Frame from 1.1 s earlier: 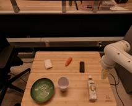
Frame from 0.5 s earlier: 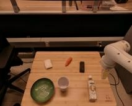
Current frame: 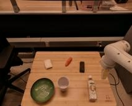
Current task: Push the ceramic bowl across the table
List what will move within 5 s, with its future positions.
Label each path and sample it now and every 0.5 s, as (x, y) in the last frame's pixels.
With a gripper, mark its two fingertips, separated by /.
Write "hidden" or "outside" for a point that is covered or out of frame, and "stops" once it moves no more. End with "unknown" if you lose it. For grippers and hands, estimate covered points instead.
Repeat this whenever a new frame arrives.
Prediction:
robot's right gripper: (103, 76)/(99, 61) (103, 76)/(99, 61) (102, 77)/(98, 62) (97, 77)/(92, 62) (91, 78)/(85, 63) (85, 80)/(78, 65) (81, 81)/(74, 67) (78, 82)/(70, 68) (76, 83)/(68, 70) (75, 84)/(67, 71) (74, 86)/(65, 72)

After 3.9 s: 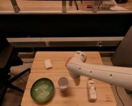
robot's right gripper: (77, 83)/(69, 69) (75, 84)/(67, 71) (74, 85)/(66, 72) (73, 86)/(64, 73) (71, 87)/(63, 74) (68, 84)/(64, 78) (65, 82)/(65, 80) (65, 82)/(65, 81) (65, 83)/(64, 82) (64, 84)/(63, 83) (62, 85)/(61, 84)

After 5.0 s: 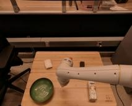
pale gray cup: (64, 81) (63, 81) (62, 81) (62, 81) (61, 81) (61, 81) (60, 81) (59, 82) (59, 82) (58, 82) (58, 82)
robot's right gripper: (62, 85)/(61, 84) (61, 86)/(60, 85) (60, 87)/(59, 86) (57, 88)/(56, 87) (55, 88)/(54, 87) (56, 88)/(55, 87) (56, 88)/(55, 87) (55, 88)/(54, 87) (57, 87)/(56, 87) stops

